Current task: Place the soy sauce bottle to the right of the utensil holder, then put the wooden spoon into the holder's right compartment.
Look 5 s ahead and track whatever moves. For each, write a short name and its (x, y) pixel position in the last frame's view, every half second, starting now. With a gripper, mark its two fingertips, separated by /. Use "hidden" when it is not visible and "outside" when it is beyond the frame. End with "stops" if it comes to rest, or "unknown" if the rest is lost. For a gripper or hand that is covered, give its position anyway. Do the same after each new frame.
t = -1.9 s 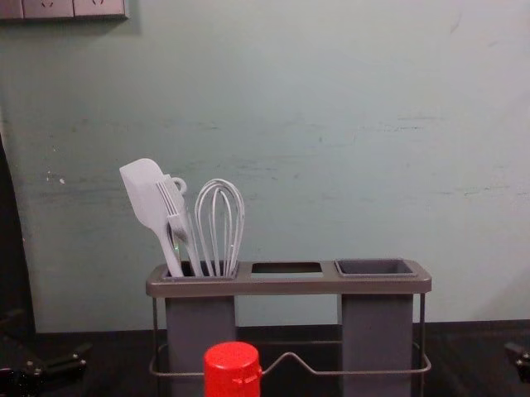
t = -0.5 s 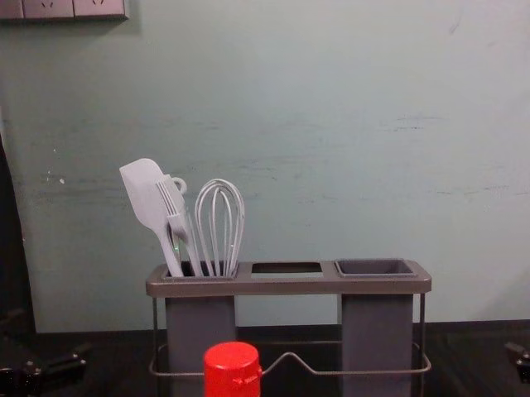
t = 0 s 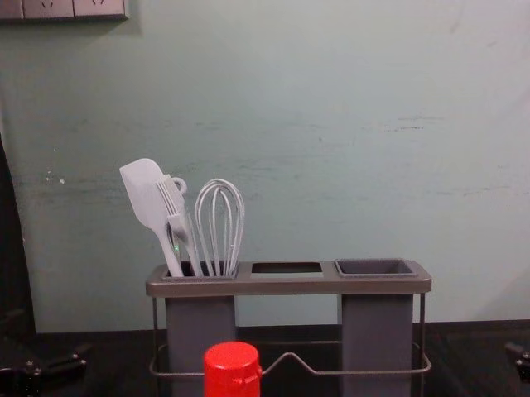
right gripper: (509, 349)/(528, 321) (509, 349)/(528, 321) (509, 349)/(528, 321) (512, 357)/(528, 328) (505, 386)/(527, 351) (453, 395)/(514, 351) (354, 395)/(435, 370) (275, 395)/(365, 372) (212, 395)/(306, 356) (165, 393)/(257, 342) (170, 387)/(242, 349)

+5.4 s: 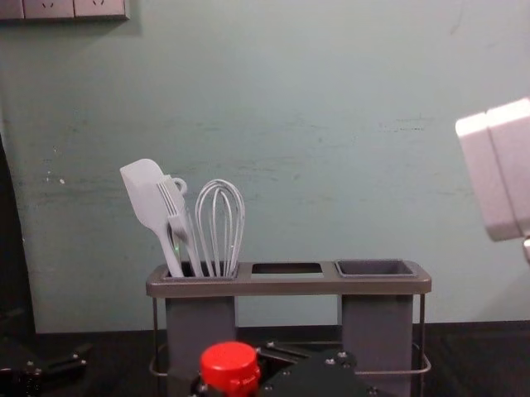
soy sauce bottle with red cap: (229, 389) (280, 375) (462, 369) (495, 357) (528, 345) (495, 337) (478, 336) (469, 339) (458, 340) stops
right gripper: (174, 383)/(229, 355) (226, 331)/(283, 310) (412, 318)/(471, 300) (458, 295)/(501, 281) (503, 272)/(528, 261) (467, 261)/(502, 254) (452, 259)/(489, 254) (445, 263)/(481, 258) (440, 265)/(476, 257) (441, 251)/(489, 238) (424, 254)/(489, 235)

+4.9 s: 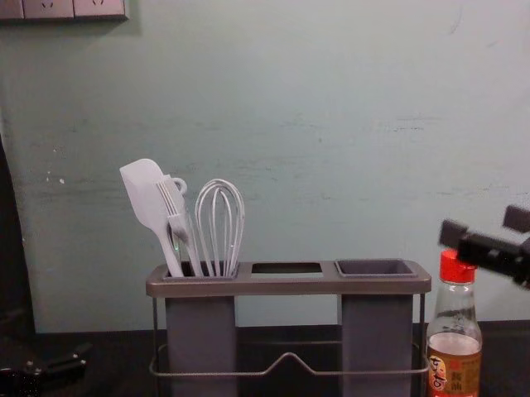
right gripper: (444, 232)/(508, 217) (343, 341)/(416, 309) (343, 359)/(418, 333) (344, 377)/(420, 356) (309, 392)/(387, 384) outside outside outside outside outside outside

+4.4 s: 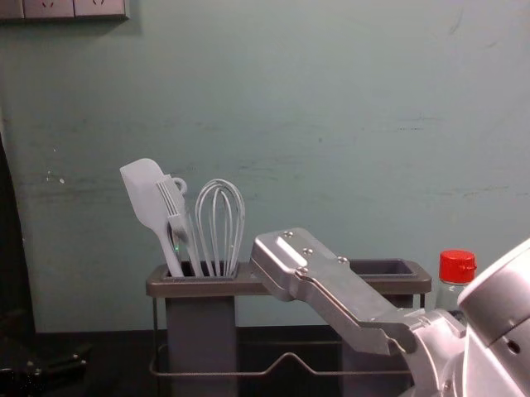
wooden spoon: hidden hidden hidden hidden (462, 296) (463, 290) (459, 266) (429, 202) (374, 123) (346, 127) (340, 162)
right gripper: outside outside outside outside (371, 245)/(461, 211) (371, 235)/(461, 202) (362, 193)/(450, 163) (341, 118)/(422, 96) (307, 43)/(375, 30) (286, 51)/(348, 41) (285, 88)/(343, 76)

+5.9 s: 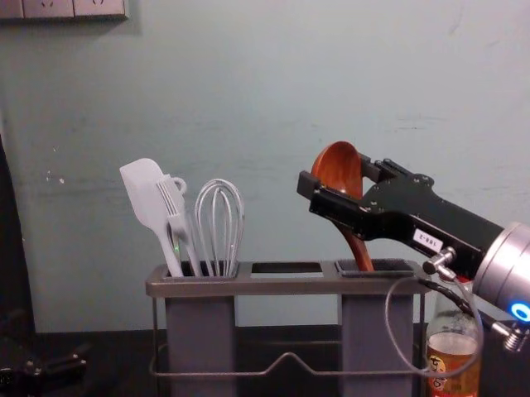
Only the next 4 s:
wooden spoon: (359, 252) (360, 269) (362, 286) stops
right gripper: (302, 184)/(359, 164) (319, 143)/(378, 121) (335, 102)/(396, 79) (413, 79)/(468, 54) (497, 190)/(520, 166) (512, 247)/(528, 225) (510, 292)/(528, 270) stops

